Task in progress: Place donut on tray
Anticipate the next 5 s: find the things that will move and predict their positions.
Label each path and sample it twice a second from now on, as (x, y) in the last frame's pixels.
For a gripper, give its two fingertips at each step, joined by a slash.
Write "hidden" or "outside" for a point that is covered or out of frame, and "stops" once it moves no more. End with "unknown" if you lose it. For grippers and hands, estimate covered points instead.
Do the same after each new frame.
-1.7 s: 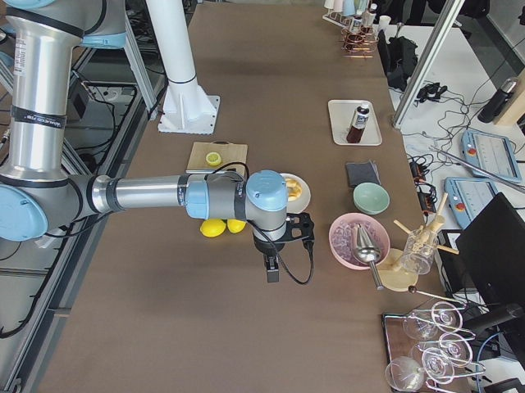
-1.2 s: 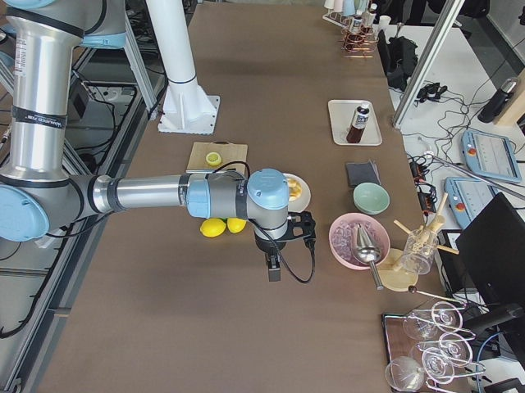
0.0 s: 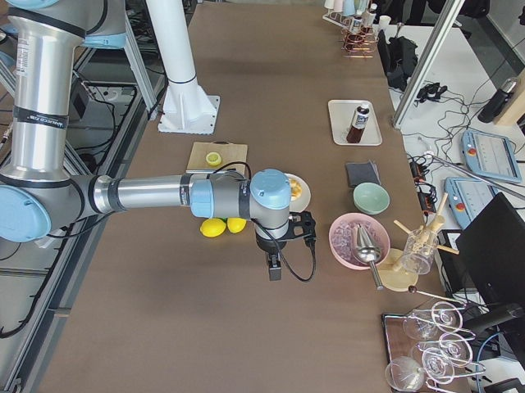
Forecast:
round white plate: (285, 194) (285, 194) (285, 194) (285, 194) (285, 194) (285, 194) (285, 194) (285, 194) (287, 189) (290, 180) (294, 171)
robot's right gripper: (270, 247)/(274, 276) (270, 247)/(274, 275) (270, 246)/(274, 274) (269, 243)/(273, 271) (269, 231)/(274, 259) (280, 221)/(285, 245) (287, 211)/(289, 232) (289, 208)/(291, 226) (288, 207)/(290, 223) (289, 214)/(289, 219) (296, 199)/(296, 201)

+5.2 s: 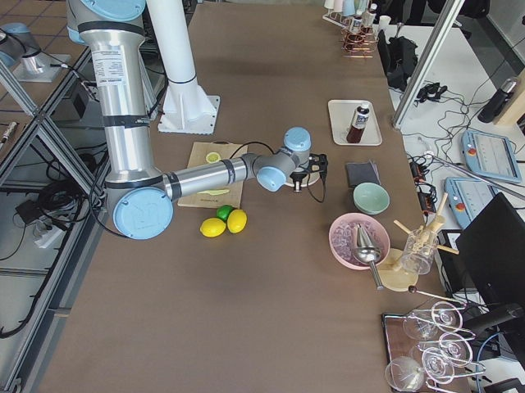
round white plate: (295, 168) (289, 139) (289, 119) (291, 104) (288, 99) (285, 94) (283, 90) (283, 91) (283, 91) (318, 95) (353, 99)
golden donut: hidden hidden hidden (292, 100) (289, 96) (287, 91) (285, 87) (285, 87) (286, 88) (320, 92) (354, 96)
robot's left gripper: outside (293, 14)/(291, 20) (290, 44)/(291, 48) (278, 67)/(281, 71) (275, 71)/(279, 75) (273, 75)/(276, 78) (272, 77)/(274, 79) (272, 79)/(272, 79) (278, 79)/(279, 79) (311, 83)/(312, 83) (337, 92)/(338, 92)
robot's right gripper: (297, 187)/(297, 188) (290, 156)/(290, 157) (286, 128)/(286, 129) (283, 114)/(283, 115) (279, 109)/(279, 109) (277, 106)/(277, 107) (276, 104)/(276, 104) (274, 102)/(274, 103) (278, 98)/(275, 105) (282, 104)/(276, 122) (282, 116)/(277, 135)

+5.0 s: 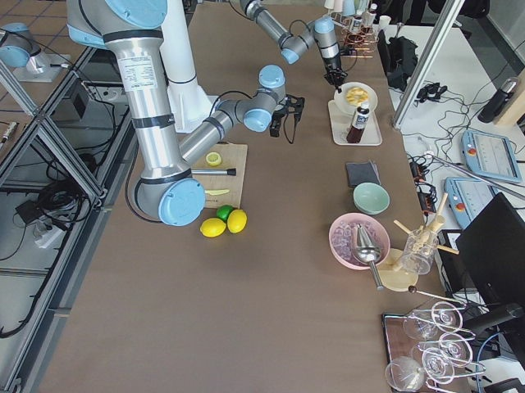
round white plate: (356, 99) (358, 105) (358, 109) (356, 112) stops
golden donut: (357, 97) (359, 102) (358, 106) (357, 109) stops
robot's left gripper: (338, 93)/(339, 93) (342, 100)/(343, 100) (339, 103)/(341, 103) (331, 93)/(338, 94) (322, 57)/(327, 60) (305, 22)/(305, 26) (291, 3)/(288, 8) outside/(283, 5) stops
robot's right gripper: (282, 117)/(277, 135) (282, 123)/(277, 141) (282, 125)/(278, 143) (287, 131)/(284, 150) (299, 152)/(298, 172) (308, 187)/(309, 210) (308, 227)/(313, 252) (303, 243)/(309, 271) (303, 246)/(309, 274) stops

